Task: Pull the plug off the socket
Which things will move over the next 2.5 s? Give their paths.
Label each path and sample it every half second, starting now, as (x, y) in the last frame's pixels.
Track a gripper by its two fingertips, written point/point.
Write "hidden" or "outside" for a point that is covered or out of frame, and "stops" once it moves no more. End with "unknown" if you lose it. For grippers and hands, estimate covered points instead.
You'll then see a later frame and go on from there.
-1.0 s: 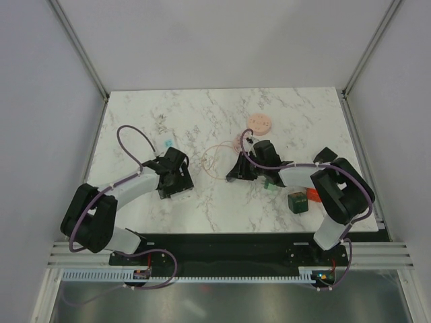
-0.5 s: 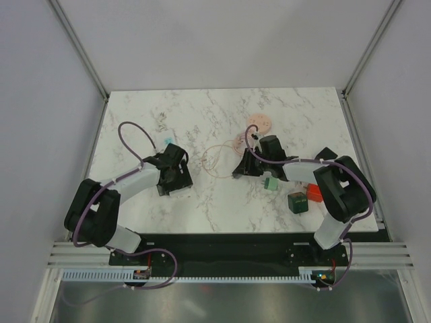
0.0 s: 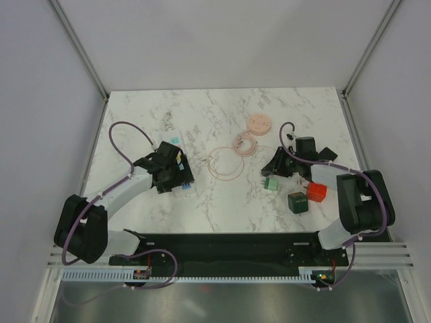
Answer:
robot's left gripper: (172, 189)/(192, 181) (172, 187)/(192, 180) (175, 186)/(194, 179) (194, 186)/(211, 183) (191, 202)/(202, 201) (197, 205)/(200, 207)
robot's right gripper: (264, 169)/(269, 171) (268, 170)/(277, 174) (267, 165)/(281, 169) (236, 177)/(256, 173) (257, 188)/(274, 189) (262, 190)/(274, 196)

